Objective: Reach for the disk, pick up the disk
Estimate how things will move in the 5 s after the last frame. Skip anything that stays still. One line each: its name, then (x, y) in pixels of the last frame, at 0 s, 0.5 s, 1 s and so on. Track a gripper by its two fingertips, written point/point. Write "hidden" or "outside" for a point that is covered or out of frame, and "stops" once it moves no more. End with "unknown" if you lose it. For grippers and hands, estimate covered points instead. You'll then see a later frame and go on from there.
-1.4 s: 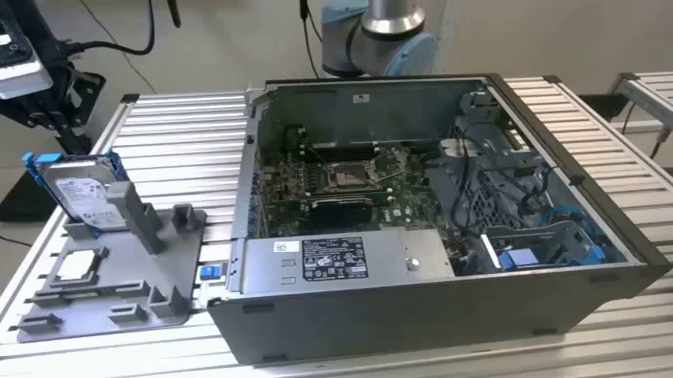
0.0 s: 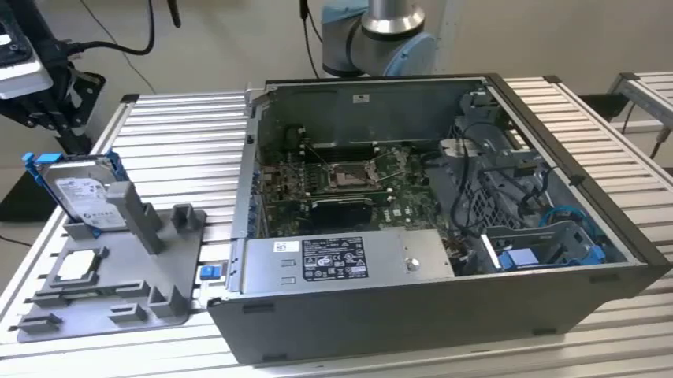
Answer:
gripper: (80, 154)/(80, 154) (81, 153)/(81, 153) (77, 146)/(77, 146) (61, 147)/(61, 147) (48, 147)/(48, 147) (41, 147)/(41, 147) stops

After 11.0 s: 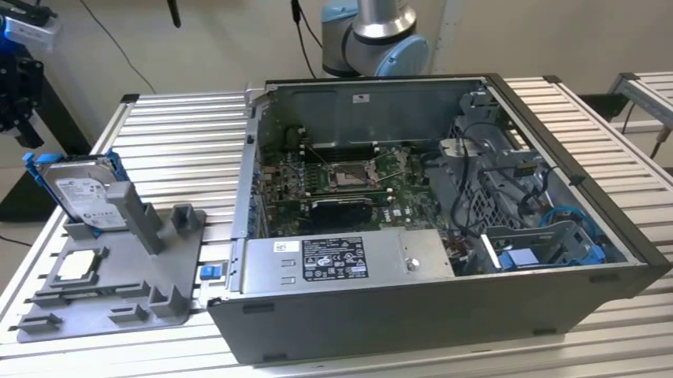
gripper: (31, 151)/(31, 151) (31, 151)/(31, 151) (48, 124)/outside (50, 124)/outside (54, 127)/(6, 168) (59, 131)/(12, 172) (62, 134)/(18, 175) (66, 137)/(23, 178) (69, 142)/(29, 183) (70, 147)/(31, 188) (69, 151)/(34, 193)

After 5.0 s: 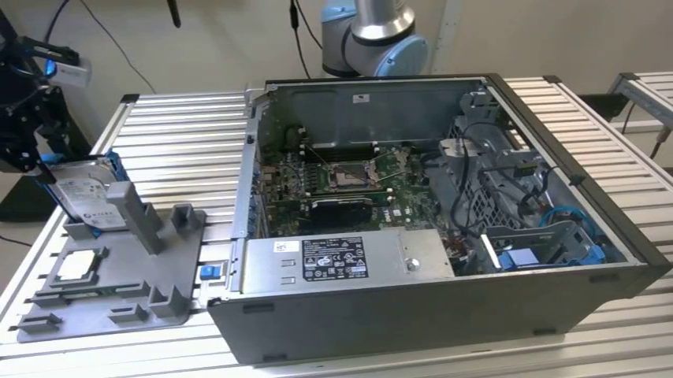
gripper: (69, 151)/(34, 193) (69, 154)/(38, 196) (69, 154)/(38, 196) (70, 155)/(39, 197) (71, 157)/(42, 199) (73, 161)/(46, 202) (75, 164)/(50, 206) (77, 167)/(53, 209) stops

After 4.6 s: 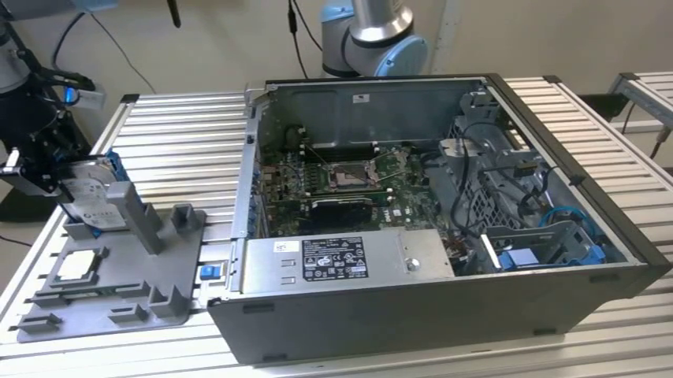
gripper: (79, 171)/(55, 212) (80, 171)/(56, 212) (80, 171)/(56, 212) (80, 171)/(56, 212) (80, 171)/(56, 212) (80, 171)/(56, 212) (73, 196)/(73, 196) stops

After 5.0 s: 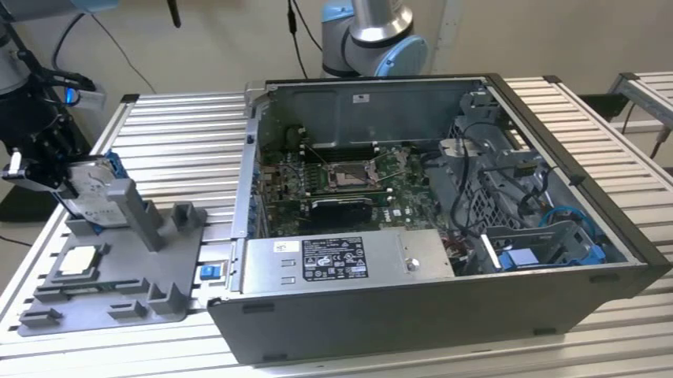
hard disk in blue caddy: (86, 190) (86, 190) (86, 190) (86, 190) (85, 189) (84, 187) (83, 185) (81, 183) (80, 181) (78, 178) (76, 175)
gripper: (73, 196)/(73, 196) (73, 195)/(73, 195) (73, 195)/(73, 195) (73, 195)/(73, 195) (73, 195)/(73, 195) (72, 194)/(72, 194) (70, 192)/(70, 192) (69, 190)/(69, 190) (66, 187)/(66, 187) (64, 184)/(64, 184) (62, 181)/(62, 181)

